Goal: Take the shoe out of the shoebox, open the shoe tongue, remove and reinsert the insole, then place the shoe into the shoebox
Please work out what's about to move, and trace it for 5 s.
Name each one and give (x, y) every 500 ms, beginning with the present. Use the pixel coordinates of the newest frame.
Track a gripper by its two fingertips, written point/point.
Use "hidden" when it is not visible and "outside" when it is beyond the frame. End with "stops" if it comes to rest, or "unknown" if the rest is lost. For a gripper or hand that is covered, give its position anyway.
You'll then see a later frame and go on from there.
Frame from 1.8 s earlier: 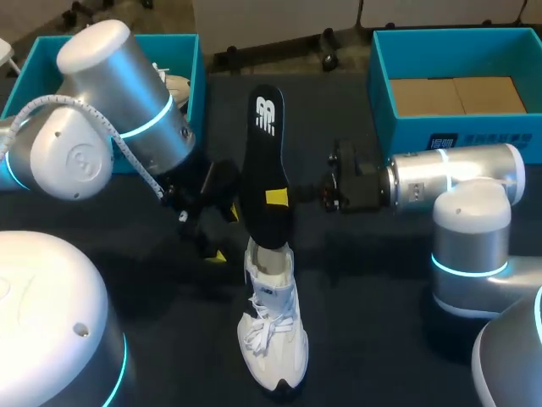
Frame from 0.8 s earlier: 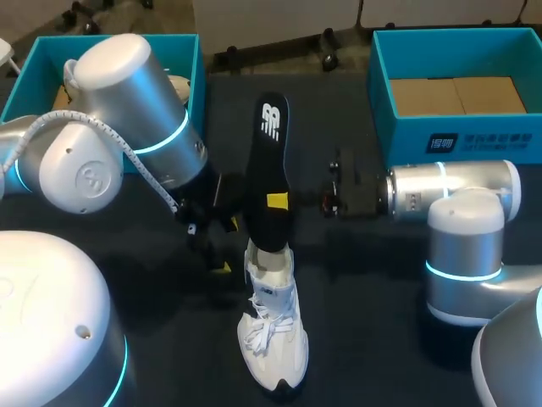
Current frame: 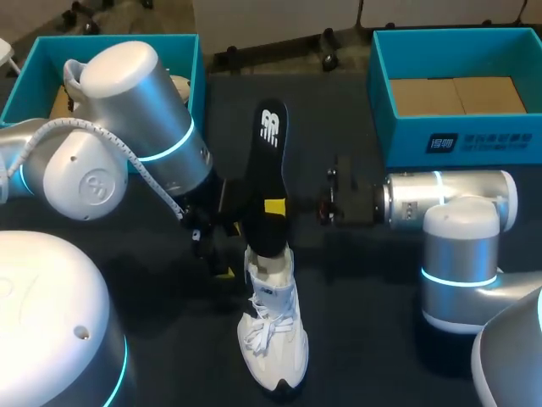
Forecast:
black insole with white logo: (267, 181) (270, 188) (268, 200) (268, 216) (268, 227) (266, 230) (267, 228) (268, 227) (268, 234) (269, 243) (270, 253)
robot's right gripper: (265, 206)/(265, 206) (269, 214)/(269, 214) (267, 225)/(267, 224) (266, 240)/(266, 239) (267, 253)/(267, 253) (266, 257)/(266, 255) (260, 247)/(260, 244) (258, 233)/(258, 231) (256, 243)/(256, 243) (258, 260)/(258, 260) (253, 244)/(254, 239)

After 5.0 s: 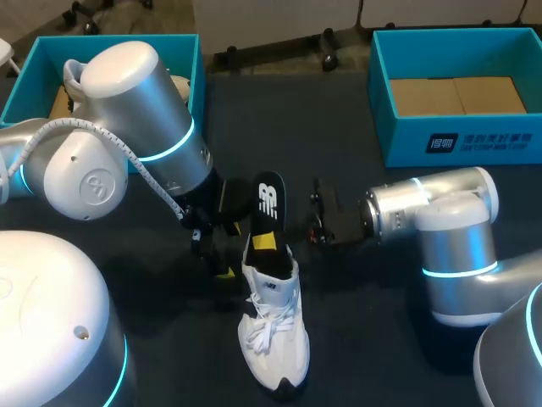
black insole with white logo: (270, 253) (270, 256) (270, 266) (271, 278) (270, 280) (271, 282) (271, 294) (272, 296) (272, 297) (272, 304) (272, 305)
robot's right gripper: (253, 244)/(254, 239) (252, 231)/(252, 229) (252, 247)/(252, 246) (252, 259)/(252, 257) (250, 242)/(250, 238) (253, 239)/(253, 239) (252, 256)/(252, 256) (251, 247)/(251, 242) (255, 237)/(255, 236) (254, 255)/(255, 255) (249, 246)/(251, 242)

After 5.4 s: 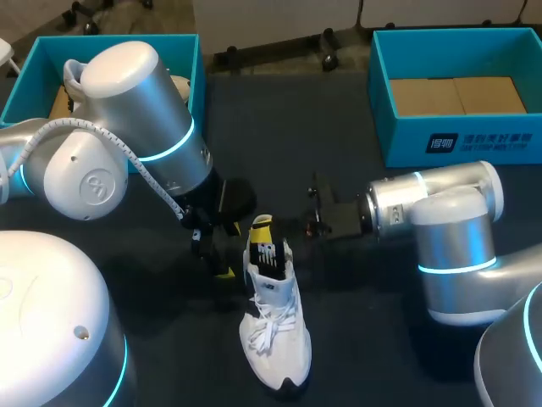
robot's left gripper: (234, 237)/(229, 275) (235, 229)/(229, 266) (201, 214)/(190, 249) (169, 188)/(158, 221) (146, 178)/(134, 211) (129, 166)/(113, 197) (116, 148)/(89, 181) (90, 138)/(51, 166) (90, 137)/(51, 165) (86, 136)/(46, 164) (86, 136)/(46, 164)
robot's right gripper: (251, 237)/(253, 232) (263, 228)/(266, 223) (283, 213)/(286, 208) (298, 201)/(306, 199) (312, 197)/(319, 198) (317, 199)/(318, 199) (301, 206)/(301, 206) (267, 226)/(267, 226) (266, 236)/(266, 236) (262, 240)/(262, 240) (263, 242)/(263, 242)

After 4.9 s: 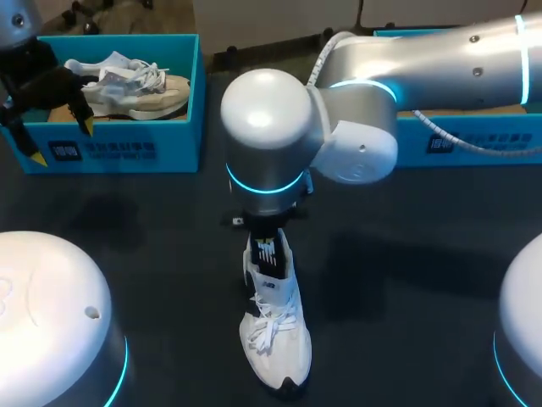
robot's right gripper: (263, 239)/(263, 239) (265, 255)/(265, 255) (262, 269)/(262, 269) (264, 243)/(264, 243) (263, 248)/(263, 248) (262, 244)/(262, 244) (263, 260)/(263, 260) (267, 272)/(267, 272) (268, 255)/(268, 255) (269, 266)/(269, 266) (268, 258)/(268, 258)

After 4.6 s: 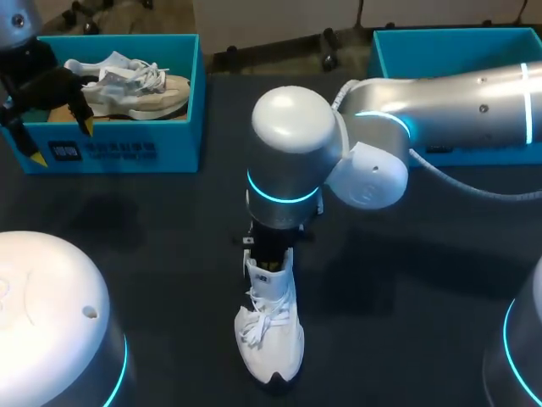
robot's right gripper: (267, 265)/(267, 265) (270, 257)/(270, 257) (269, 265)/(269, 265) (265, 265)/(268, 265) (254, 268)/(283, 267) (246, 270)/(293, 269) (244, 271)/(292, 271) (247, 274)/(295, 276) (243, 281)/(293, 283) (241, 298)/(292, 298) (232, 310)/(285, 309)

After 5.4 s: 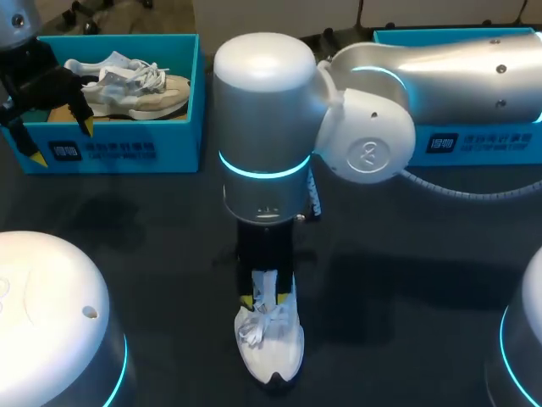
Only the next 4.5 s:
robot's right gripper: (252, 304)/(275, 302) (257, 288)/(274, 286) (261, 275)/(277, 275) (258, 264)/(274, 264) (258, 260)/(274, 260) (253, 236)/(287, 229) (262, 237)/(299, 211) (272, 245)/(291, 210) (271, 239)/(282, 198) (268, 235)/(274, 195)

